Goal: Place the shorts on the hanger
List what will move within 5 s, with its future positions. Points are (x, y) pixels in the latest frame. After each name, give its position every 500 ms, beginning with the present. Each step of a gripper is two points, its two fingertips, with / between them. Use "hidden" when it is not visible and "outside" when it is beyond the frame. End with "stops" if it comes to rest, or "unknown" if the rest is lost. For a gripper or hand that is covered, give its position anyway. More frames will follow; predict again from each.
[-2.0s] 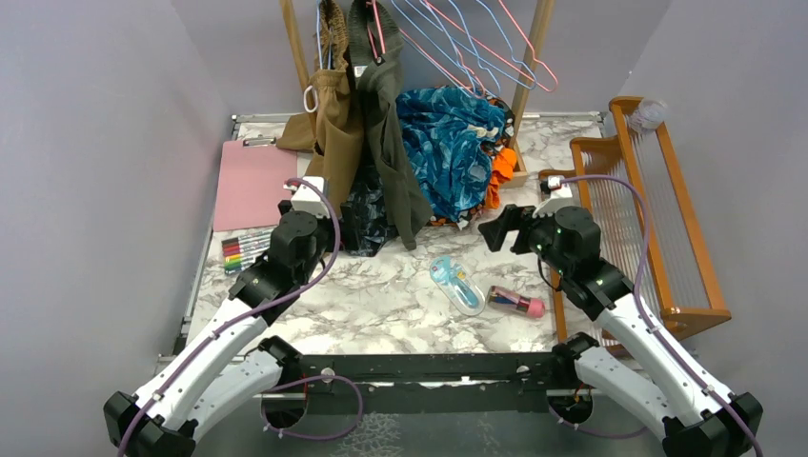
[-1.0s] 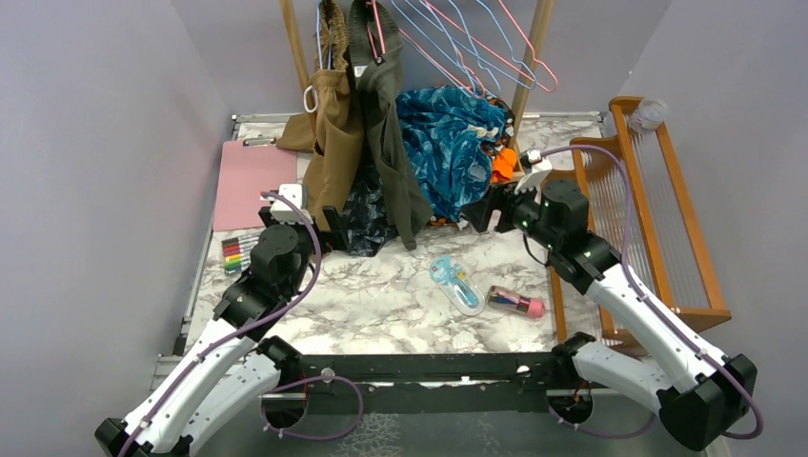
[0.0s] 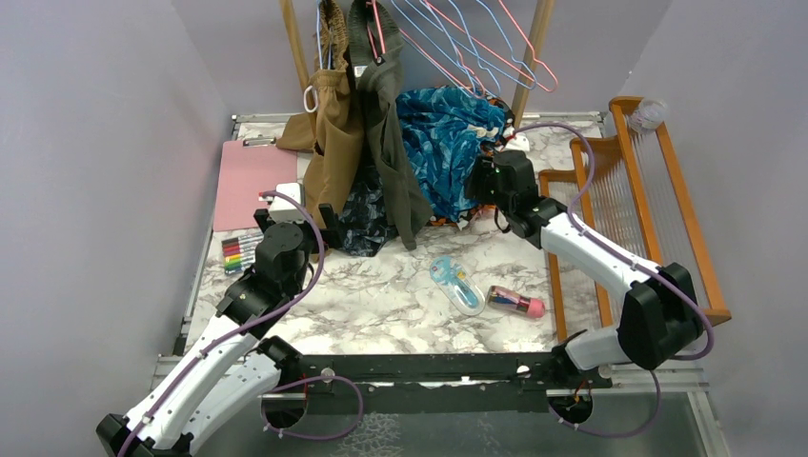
blue patterned shorts: (447, 146) (446, 153) (445, 167) (447, 240) (428, 314) (404, 318) (404, 337) (409, 346) (410, 349) (410, 350) (412, 331)
robot's left gripper: (293, 216)/(334, 213) (291, 216)/(332, 213) (276, 215)/(317, 209) (260, 220)/(301, 208) (248, 226)/(288, 210) (240, 229)/(279, 211) (264, 221)/(304, 210) (352, 238)/(382, 246) (390, 280)/(414, 293) (403, 291)/(407, 294) (388, 246)/(388, 246)
robot's right gripper: (466, 181)/(485, 184) (478, 176)/(478, 176) (485, 197)/(485, 197) (477, 190)/(477, 190) (460, 224)/(460, 223) (383, 279)/(383, 279) (452, 286)/(452, 286) (472, 320)/(472, 320) (475, 341)/(475, 340) (476, 341)/(476, 341) (470, 309)/(470, 309)

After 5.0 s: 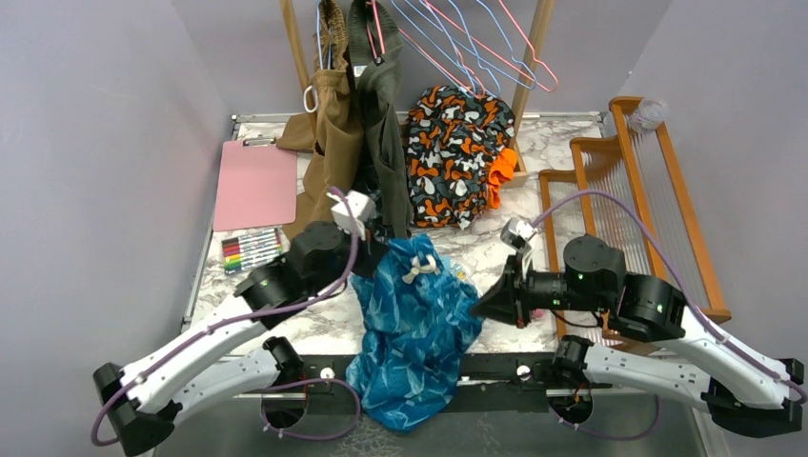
blue patterned shorts: (412, 331) (389, 266) (386, 303) (398, 316) (401, 317) (401, 317) (391, 309) (348, 309) (351, 321) stops
robot's left gripper: (387, 245)/(387, 245) (335, 161)/(335, 161) (340, 239)/(356, 241) (336, 246)/(370, 246) (331, 247)/(366, 249) (329, 253)/(364, 255) (316, 243)/(352, 243) (264, 208)/(302, 204) (286, 223)/(326, 222) (322, 238)/(359, 241) (325, 247)/(361, 250)
robot's right gripper: (469, 308)/(469, 308) (447, 247)/(447, 247) (450, 281)/(450, 281) (448, 294)/(469, 277) (420, 257)/(444, 249) (403, 264)/(420, 261) (397, 244)/(397, 244) (363, 295)/(363, 290) (402, 307)/(416, 284) (408, 283)/(430, 273) (401, 284)/(411, 279)

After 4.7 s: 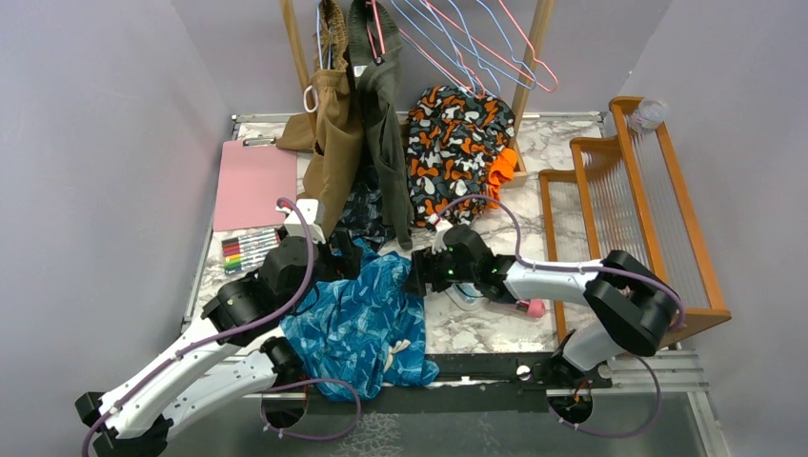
blue patterned shorts: (355, 323) (355, 323) (355, 323) (355, 323) (364, 314) (383, 300) (388, 290) stops
robot's left gripper: (325, 246)/(361, 248) (324, 248)/(360, 251) (328, 251)/(364, 254) (331, 253)/(366, 257) (330, 255)/(366, 259) (336, 237)/(374, 245) (393, 274)/(423, 291) (408, 292)/(440, 312) (406, 298)/(432, 316) (413, 306)/(419, 310) (402, 277)/(402, 277)
robot's right gripper: (401, 288)/(420, 280) (406, 272)/(406, 272) (406, 268)/(423, 257) (397, 282)/(411, 272) (406, 272)/(406, 272) (455, 228)/(455, 228) (471, 242)/(472, 242) (470, 248)/(470, 248) (470, 251)/(471, 251) (470, 254)/(470, 254) (457, 251)/(475, 250)

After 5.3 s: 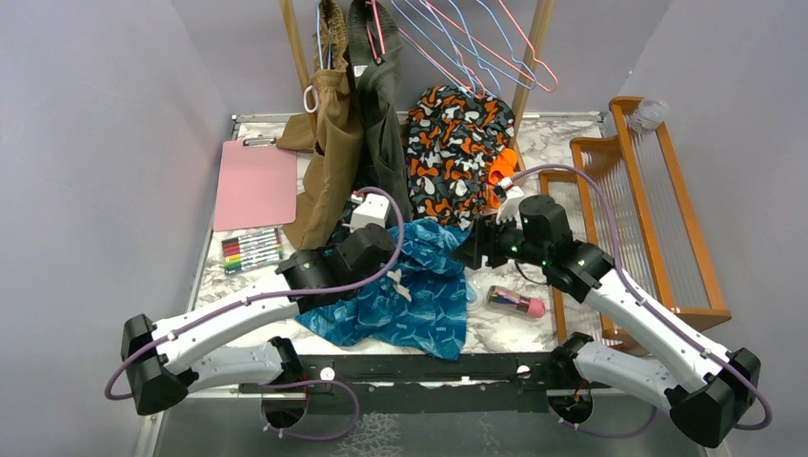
robot's left gripper: (372, 248)/(372, 248) (352, 222)/(352, 222) (352, 211)/(352, 211) (353, 211)/(353, 212) (352, 211)/(353, 212) (351, 211)/(351, 212) (349, 213)/(349, 213) (353, 245)/(353, 245) stops
robot's right gripper: (452, 253)/(470, 248) (450, 281)/(467, 274) (428, 286)/(445, 274) (420, 295)/(439, 286) (416, 285)/(436, 279) (420, 266)/(431, 264) (442, 220)/(447, 219) (412, 227)/(420, 225) (411, 247)/(426, 241) (421, 265)/(440, 254) (423, 255)/(442, 245)

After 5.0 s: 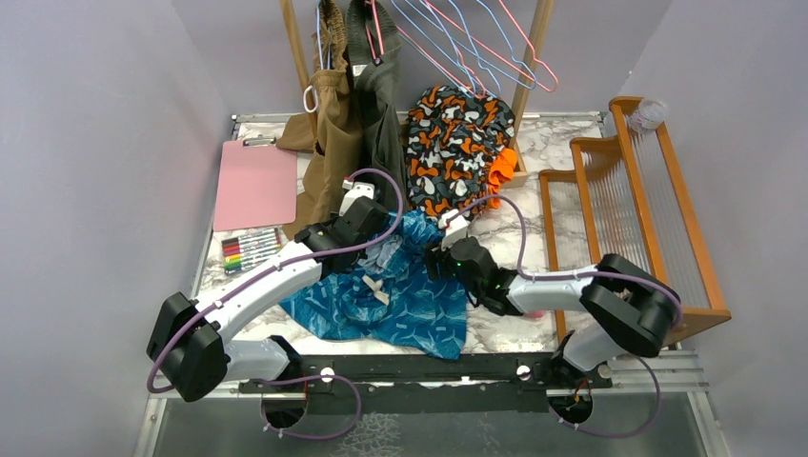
blue patterned shorts: (388, 288) (388, 284) (388, 263) (404, 227) (404, 255) (403, 265) (399, 267) (395, 265) (390, 261) stops
robot's left gripper: (348, 243)/(348, 243) (347, 243)/(347, 243) (325, 209)/(325, 209) (312, 200)/(312, 200) (325, 219)/(325, 219) (330, 232)/(330, 232) (320, 234)/(320, 234) (316, 227)/(316, 227) (315, 210)/(315, 210) stops
robot's right gripper: (423, 255)/(442, 245) (426, 235)/(427, 235) (440, 192)/(440, 192) (445, 207)/(445, 207) (433, 216)/(433, 216) (424, 248)/(424, 248) (410, 244)/(425, 239) (433, 279)/(448, 271) (406, 271)/(421, 259) (393, 258)/(406, 252) (410, 253)/(410, 253)

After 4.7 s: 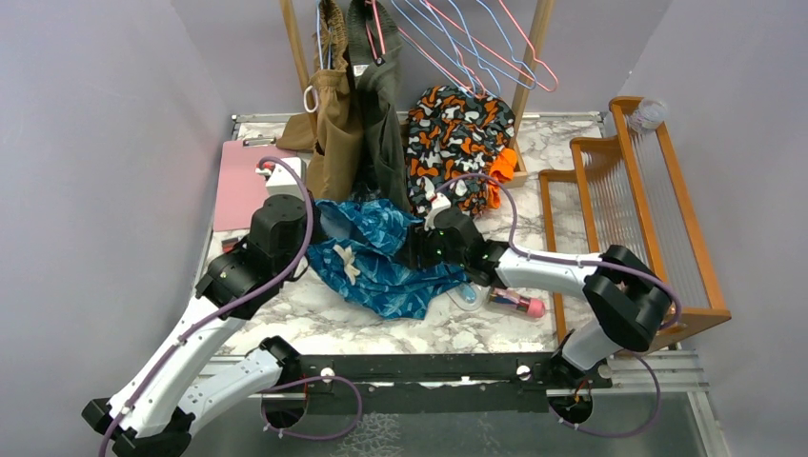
blue patterned shorts: (386, 259) (393, 261) (404, 270) (410, 277) (408, 280) (407, 280) (406, 280) stops
robot's left gripper: (316, 208)/(316, 208) (313, 218)/(313, 218) (351, 246)/(351, 246) (353, 248)/(353, 248) (345, 246)/(345, 246) (344, 245)/(344, 245) (344, 242)/(344, 242) (344, 242)/(344, 242) (349, 243)/(349, 243) (341, 241)/(362, 244) (338, 232)/(370, 243)
robot's right gripper: (396, 255)/(411, 250) (417, 247)/(417, 247) (433, 259)/(433, 259) (434, 239)/(435, 239) (432, 238)/(446, 249) (453, 249)/(469, 251) (444, 282)/(460, 274) (441, 258)/(453, 255) (425, 242)/(431, 240) (428, 246)/(428, 246) (451, 257)/(451, 257)

